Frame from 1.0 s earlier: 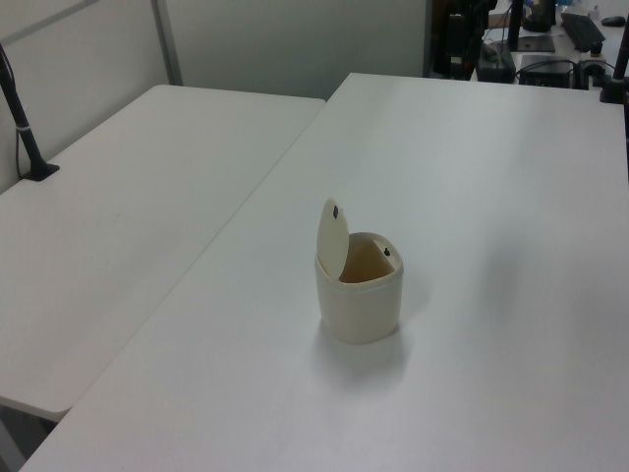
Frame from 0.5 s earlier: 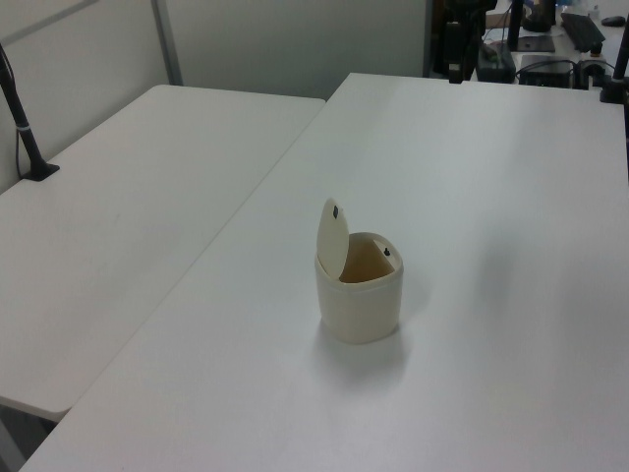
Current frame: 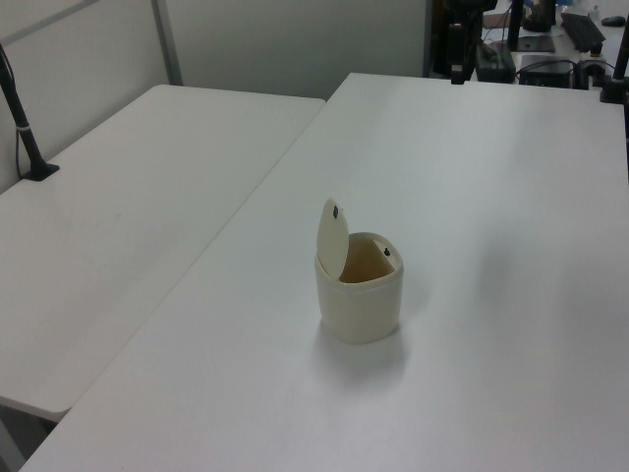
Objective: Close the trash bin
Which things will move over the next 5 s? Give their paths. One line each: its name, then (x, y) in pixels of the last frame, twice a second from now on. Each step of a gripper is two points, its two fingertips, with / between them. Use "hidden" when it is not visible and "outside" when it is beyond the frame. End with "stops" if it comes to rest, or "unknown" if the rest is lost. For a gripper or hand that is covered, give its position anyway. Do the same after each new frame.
cream trash bin lid: (332, 239) (332, 239) (332, 239) (332, 239) (332, 239) (332, 239) (332, 239) (339, 241) (349, 247) (353, 255) (354, 259)
gripper: (470, 68)/(459, 84) (455, 108)/(456, 110) (411, 156)/(411, 156) (348, 179)/(348, 180) (331, 200)/(332, 200) (326, 197)/(326, 198) (323, 201)/(324, 201) (329, 213)/(329, 213) (359, 225)/(359, 225) (367, 246)/(367, 246) (365, 248)/(365, 248)

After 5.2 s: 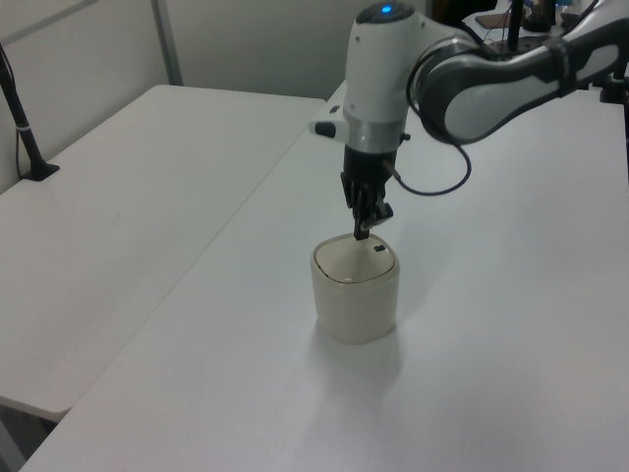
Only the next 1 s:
gripper: (361, 238)/(362, 238) (412, 162)/(413, 164) (461, 88)/(457, 100)

